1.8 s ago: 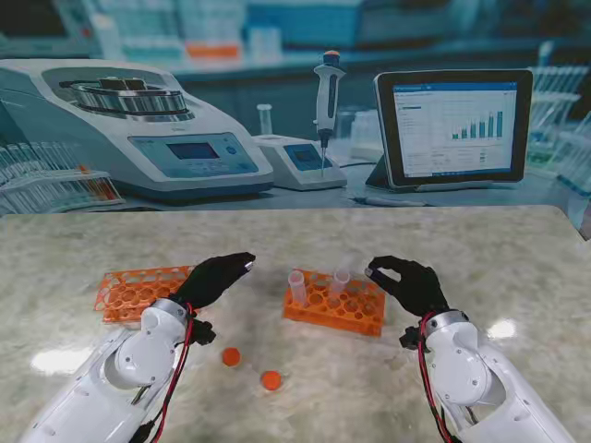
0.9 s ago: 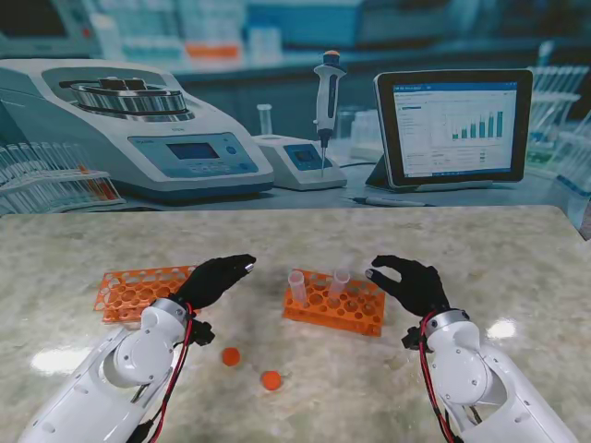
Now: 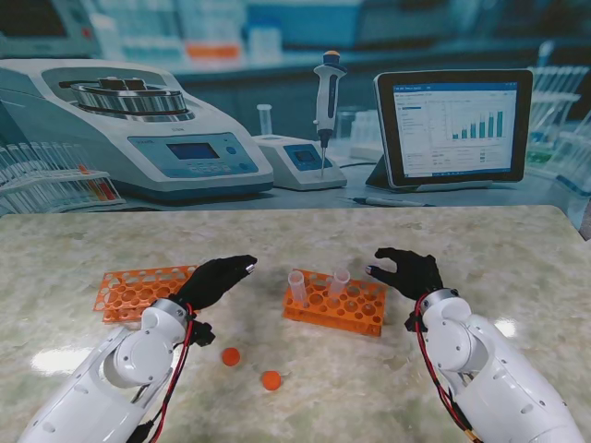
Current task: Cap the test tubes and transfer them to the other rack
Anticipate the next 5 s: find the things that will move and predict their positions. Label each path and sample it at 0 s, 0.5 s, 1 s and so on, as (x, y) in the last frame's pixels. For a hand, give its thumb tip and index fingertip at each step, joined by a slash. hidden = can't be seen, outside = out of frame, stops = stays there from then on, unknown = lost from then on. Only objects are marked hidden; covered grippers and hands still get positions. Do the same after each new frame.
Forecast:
right robot hand: (368, 269)/(377, 254) (359, 273)/(367, 252) (349, 274)/(356, 249) (351, 276)/(356, 250) (353, 278)/(357, 252) (348, 284)/(352, 255) (339, 289)/(343, 258) (333, 288)/(337, 256) (328, 284)/(336, 256) (326, 284)/(331, 260) (325, 285)/(326, 267)

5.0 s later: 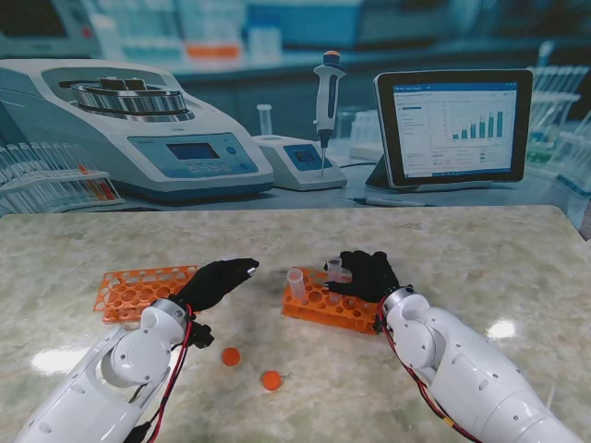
clear test tube: (334, 281) (333, 281) (335, 278) (337, 271) (340, 264) stops
right robot hand: (325, 285)/(326, 267) (324, 286)/(325, 269) (326, 283)/(328, 268) (327, 277)/(330, 262) (329, 270)/(331, 256) (325, 266)/(330, 253) (320, 263)/(329, 250) (316, 263)/(329, 247) stops

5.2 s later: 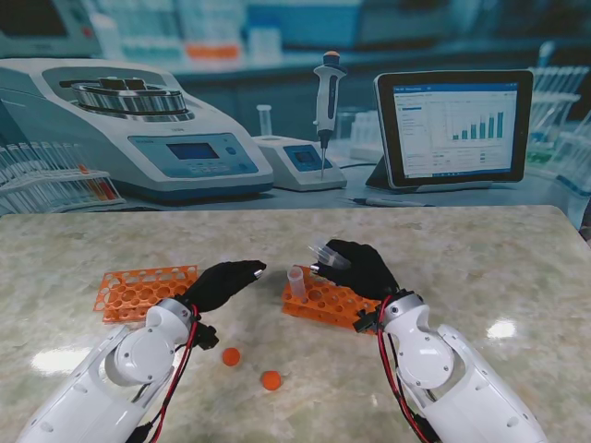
clear test tube: (337, 260) (340, 269) (339, 278) (332, 288) (332, 290) stops
left robot hand: (260, 273)/(265, 266) (261, 273)/(267, 267) (265, 292)/(270, 281) (256, 326)/(260, 304) (241, 354)/(251, 330) (235, 368)/(247, 341) (237, 374)/(249, 350) (234, 378)/(246, 356) (231, 379)/(245, 360) (226, 374)/(242, 359) (223, 368)/(240, 358)
right robot hand: (313, 269)/(327, 246) (312, 279)/(326, 253) (314, 286)/(326, 262) (312, 299)/(324, 274) (313, 302)/(325, 276) (313, 304)/(324, 278) stops

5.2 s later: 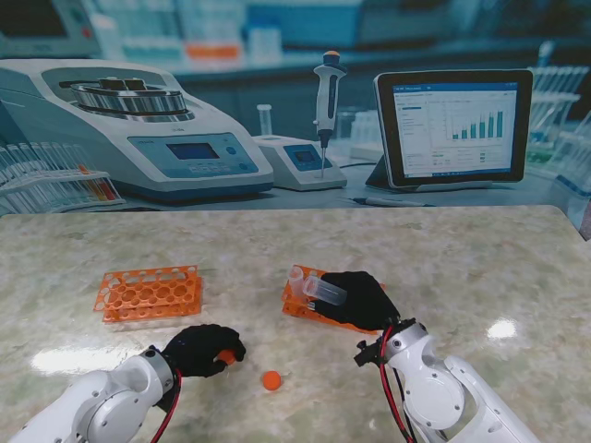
orange tube cap: (226, 356) (226, 354) (227, 352) (229, 349) (233, 346) (237, 344) (241, 341) (247, 332) (256, 320) (263, 307) (267, 296)
left robot hand: (223, 365)/(240, 357) (223, 363)/(240, 357) (224, 361)/(239, 356) (226, 358)/(241, 354) (229, 354)/(245, 351) (233, 351)/(249, 348) (237, 349)/(253, 345) (243, 340)/(259, 336) (252, 328)/(267, 324) (259, 317)/(274, 310) (263, 305)/(278, 298)

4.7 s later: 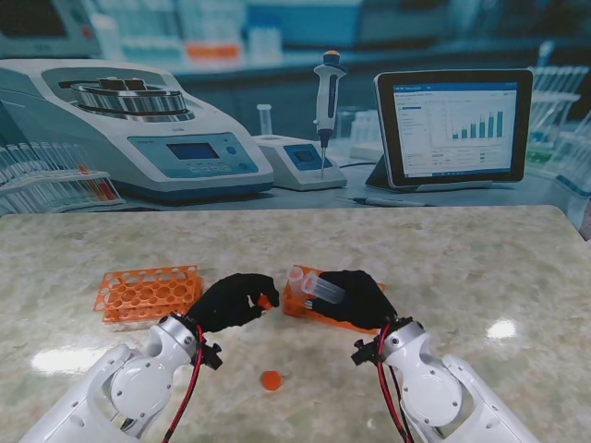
orange tube cap: (265, 302) (270, 291) (275, 281) (280, 274) (285, 274) (292, 282) (297, 286) (297, 283) (303, 279) (306, 280) (307, 282)
left robot hand: (261, 311)/(276, 304) (265, 300)/(280, 293) (271, 291)/(285, 282) (277, 283)/(290, 275) (282, 283)/(296, 275) (288, 292)/(302, 284) (293, 296)/(307, 288) (294, 293)/(307, 286) (298, 290)/(312, 281) (301, 290)/(315, 282) (303, 291)/(318, 284)

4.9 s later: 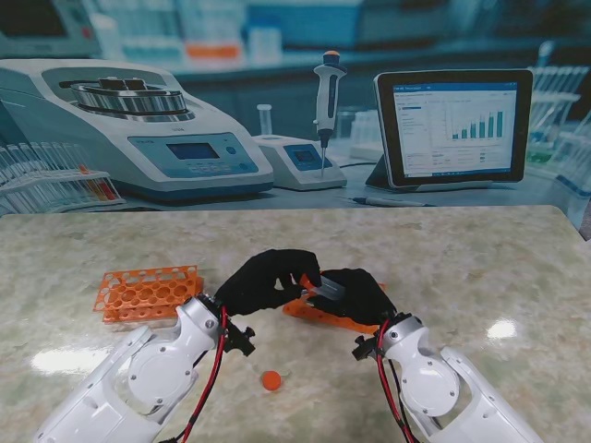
left robot hand: (303, 291)/(318, 283) (303, 293)/(318, 286) (306, 293)/(321, 287) (307, 291)/(323, 283) (307, 290)/(323, 286) (307, 290)/(323, 289) (308, 288)/(325, 285) (309, 287)/(327, 282) (311, 287)/(329, 282) stops

